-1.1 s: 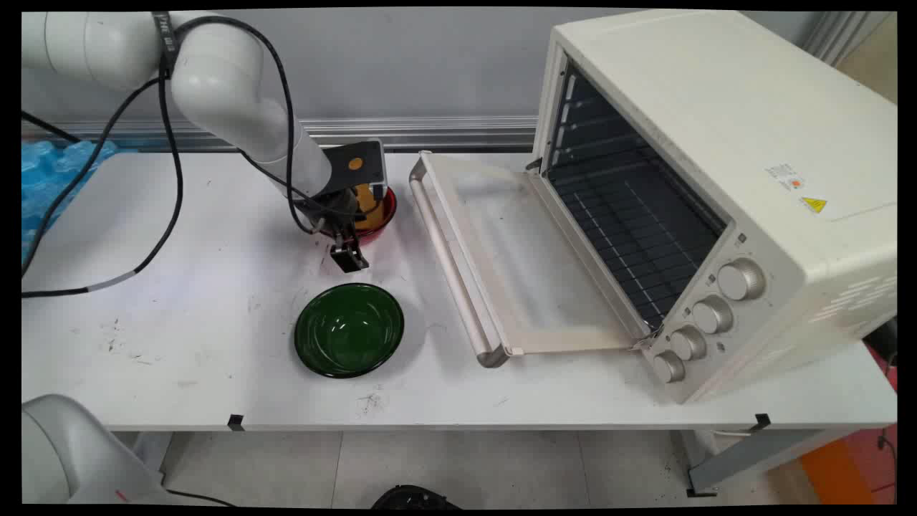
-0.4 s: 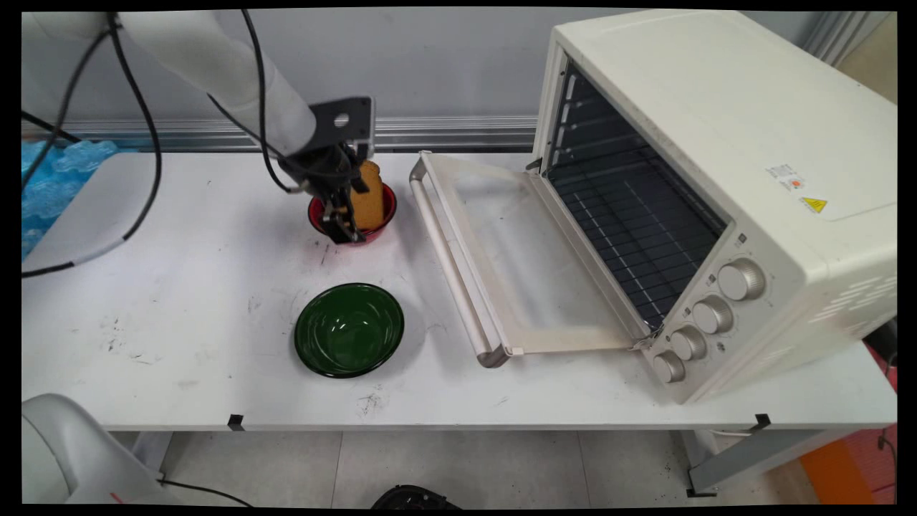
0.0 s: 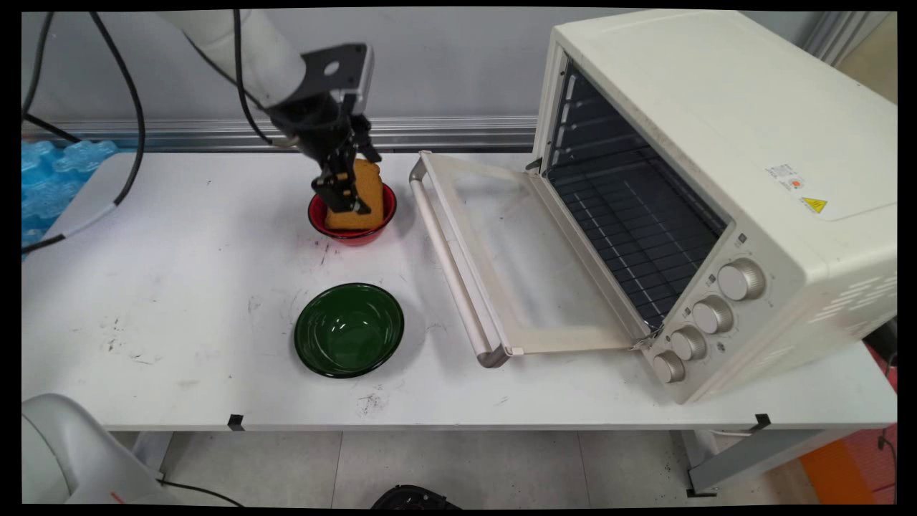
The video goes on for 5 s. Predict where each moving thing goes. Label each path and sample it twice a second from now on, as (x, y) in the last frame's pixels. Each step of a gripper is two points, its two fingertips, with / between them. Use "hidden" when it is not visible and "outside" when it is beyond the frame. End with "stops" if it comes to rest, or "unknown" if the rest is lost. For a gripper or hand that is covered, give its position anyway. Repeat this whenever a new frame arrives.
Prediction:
black two-finger gripper: (362, 212)/(377, 159) (387, 187)/(408, 134) (409, 174)/(437, 119) (425, 168)/(458, 112) (441, 161)/(479, 105) (452, 158)/(490, 102) (430, 170)/(462, 116) (400, 198)/(421, 145) (379, 223)/(390, 171) (381, 245)/(384, 195) (397, 263)/(393, 216)

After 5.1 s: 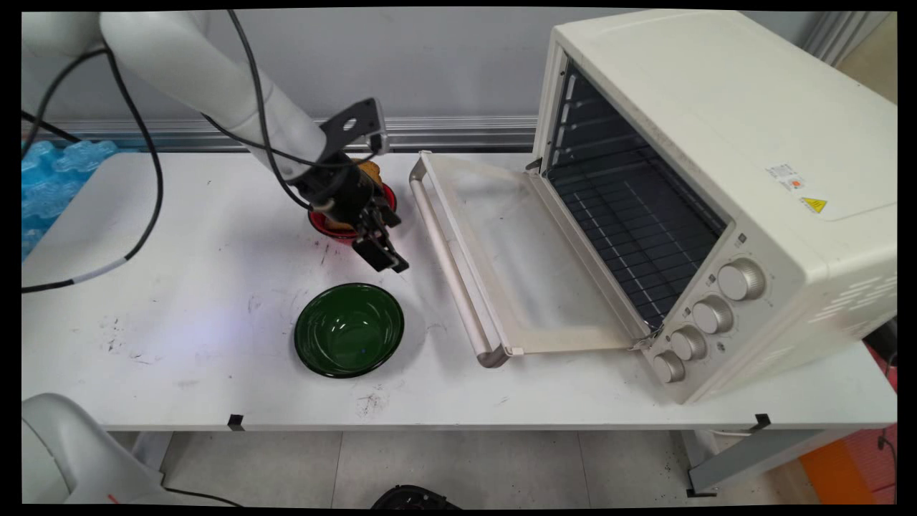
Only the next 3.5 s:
glass oven door with handle: (519, 251) (519, 251) (519, 251) (519, 251) (520, 250) (526, 243) (536, 233) (554, 218)
black two-finger gripper: (401, 268)/(396, 222) (419, 271)/(414, 238) (431, 263)/(425, 246) (436, 256)/(430, 246) (437, 250)/(432, 240) (443, 238)/(439, 229) (457, 222)/(453, 214) (484, 196)/(481, 188)

